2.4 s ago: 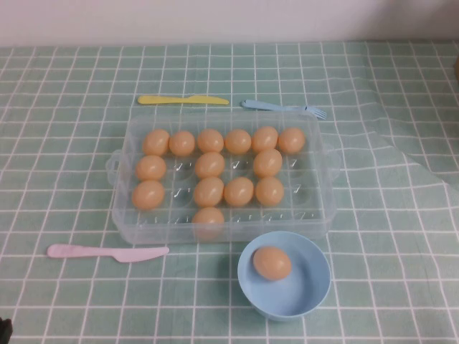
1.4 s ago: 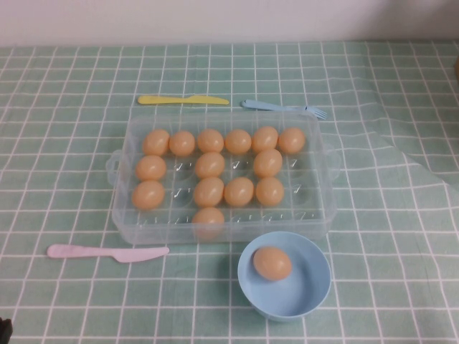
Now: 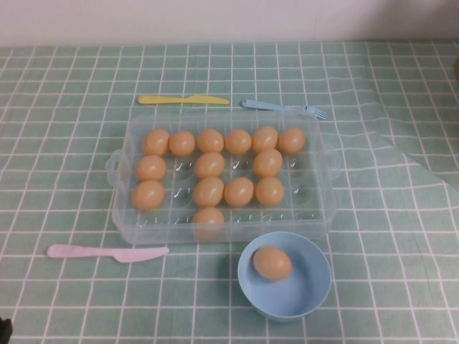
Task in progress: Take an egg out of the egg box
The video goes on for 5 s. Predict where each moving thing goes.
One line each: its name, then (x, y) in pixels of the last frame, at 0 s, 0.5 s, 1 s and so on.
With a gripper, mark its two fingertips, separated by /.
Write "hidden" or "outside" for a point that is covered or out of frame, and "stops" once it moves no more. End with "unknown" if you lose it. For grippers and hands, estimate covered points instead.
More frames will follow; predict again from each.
brown egg: (270, 191) (270, 191) (270, 191) (270, 191) (270, 191) (270, 191) (270, 191) (271, 191) (283, 172) (334, 214) (303, 266)
robot's right gripper: outside (421, 220)/(421, 220) (303, 192)/(304, 192) (260, 193)/(288, 176) (259, 198)/(287, 180) (261, 198)/(288, 180) (259, 201)/(286, 183) (262, 197)/(282, 184) (272, 178)/(294, 165) (316, 216)/(344, 203) (287, 269)/(314, 256)

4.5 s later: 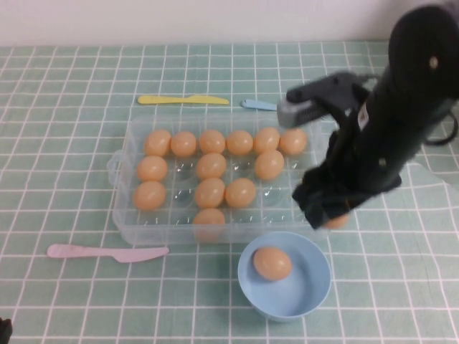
brown egg: (334, 214) (303, 266) (307, 269) (297, 286) (296, 293) (305, 288) (304, 289) stops
robot's right gripper: (316, 216)/(344, 203) (287, 269)/(314, 256) (292, 272)/(319, 261) (294, 275)/(322, 262) (292, 276)/(327, 261) (332, 254)/(334, 253) (417, 299)/(417, 299) (440, 302)/(440, 302) outside outside outside

